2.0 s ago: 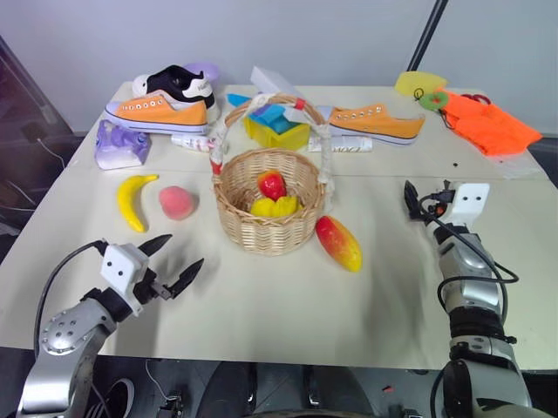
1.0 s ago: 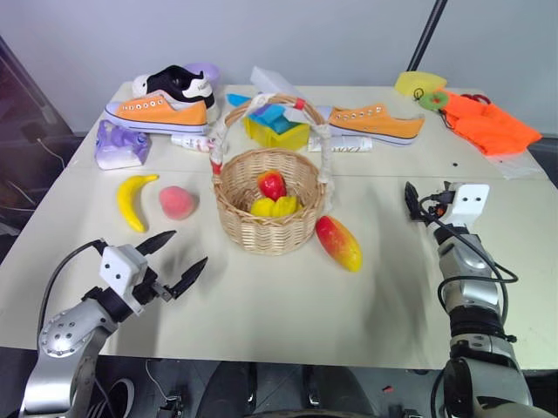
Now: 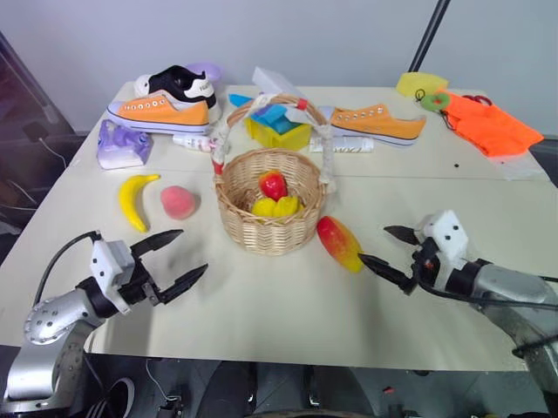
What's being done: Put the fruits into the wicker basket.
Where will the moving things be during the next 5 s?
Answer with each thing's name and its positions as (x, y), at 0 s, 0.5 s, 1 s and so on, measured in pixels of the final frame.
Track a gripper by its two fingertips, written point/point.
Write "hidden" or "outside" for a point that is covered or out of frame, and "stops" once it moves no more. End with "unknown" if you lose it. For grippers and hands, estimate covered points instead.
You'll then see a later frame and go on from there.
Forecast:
red and yellow mango: (339, 243) (339, 244) (335, 237) (324, 217) (313, 197) (280, 182) (255, 186) (249, 190) stops
left gripper: (183, 230)/(208, 264) (211, 238)/(232, 278) (210, 236)/(232, 273) (203, 226)/(228, 261) (197, 216)/(224, 249) (182, 210)/(214, 235) (155, 199)/(193, 216) (146, 186)/(188, 195) (152, 173)/(195, 178) (158, 189)/(199, 193) (167, 191)/(197, 193)
right gripper: (357, 254)/(384, 228) (337, 246)/(362, 222) (326, 245)/(350, 222) (314, 229)/(337, 205) (301, 213)/(323, 187) (296, 209)/(319, 180) (320, 232)/(341, 196) (337, 237)/(360, 200) (336, 228)/(361, 192) (339, 233)/(364, 197) (338, 233)/(362, 198)

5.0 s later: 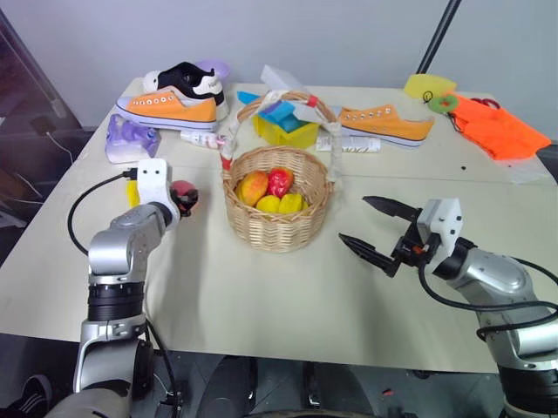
pink peach: (181, 197) (169, 172) (255, 166) (270, 180) (295, 180) (300, 179) stops
left gripper: (167, 191)/(197, 193) (149, 164)/(187, 168) (239, 151)/(275, 166) (247, 148)/(280, 165) (124, 180)/(164, 183) (72, 184)/(118, 184) (93, 191)/(131, 191) (113, 197)/(137, 197) (107, 198)/(135, 196) (108, 200)/(143, 200) (123, 204)/(156, 205)
right gripper: (338, 233)/(362, 198) (340, 233)/(364, 195) (341, 227)/(364, 190) (342, 227)/(366, 191) (332, 232)/(352, 192) (323, 235)/(341, 193) (318, 235)/(337, 194) stops

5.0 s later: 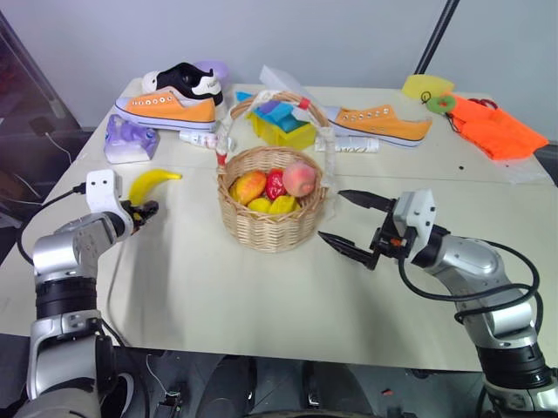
red and yellow mango: (249, 188) (245, 188) (245, 188) (245, 188) (245, 188) (244, 188) (242, 187) (328, 178) (419, 169) (511, 186) (493, 190)
pink peach: (300, 179) (296, 179) (296, 179) (296, 179) (296, 181) (295, 181) (294, 181) (380, 182) (472, 184) (549, 225) (534, 226)
yellow banana: (145, 187) (142, 165) (212, 180) (263, 164) (265, 178) (263, 181) (261, 181) (348, 174) (442, 165) (526, 195) (510, 197)
wicker basket: (274, 186) (269, 187) (269, 187) (269, 187) (269, 187) (268, 187) (267, 187) (355, 180) (450, 172) (515, 199) (499, 200)
red apple: (278, 184) (274, 185) (274, 185) (274, 185) (274, 185) (273, 185) (271, 186) (354, 183) (443, 179) (528, 208) (511, 209)
yellow bell pepper: (273, 206) (270, 207) (270, 207) (270, 207) (270, 207) (269, 207) (268, 207) (346, 200) (430, 192) (507, 215) (490, 216)
left gripper: (123, 204)/(156, 205) (119, 187)/(139, 187) (178, 201)/(201, 208) (235, 174)/(255, 181) (222, 188)/(247, 205) (186, 194)/(213, 214) (175, 198)/(203, 219) (196, 186)/(221, 209) (219, 174)/(240, 199) (248, 182)/(262, 215) (245, 188)/(260, 219)
right gripper: (317, 231)/(337, 192) (318, 230)/(339, 191) (318, 226)/(339, 186) (319, 224)/(342, 186) (327, 208)/(357, 179) (316, 186)/(345, 167) (297, 154)/(322, 143) (393, 162)/(413, 152) (493, 170)/(513, 160) (556, 201)/(556, 195) (538, 199)/(556, 189)

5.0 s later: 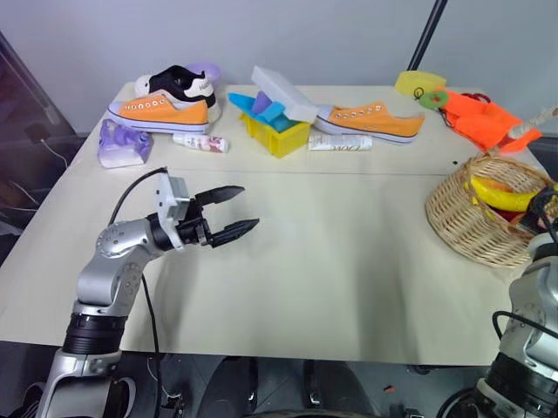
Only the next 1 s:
left gripper: (245, 188)/(260, 219) (241, 184)/(257, 213) (176, 172)/(205, 186)
right gripper: (538, 199)/(556, 189) (530, 219)/(556, 218) (335, 192)/(375, 165)

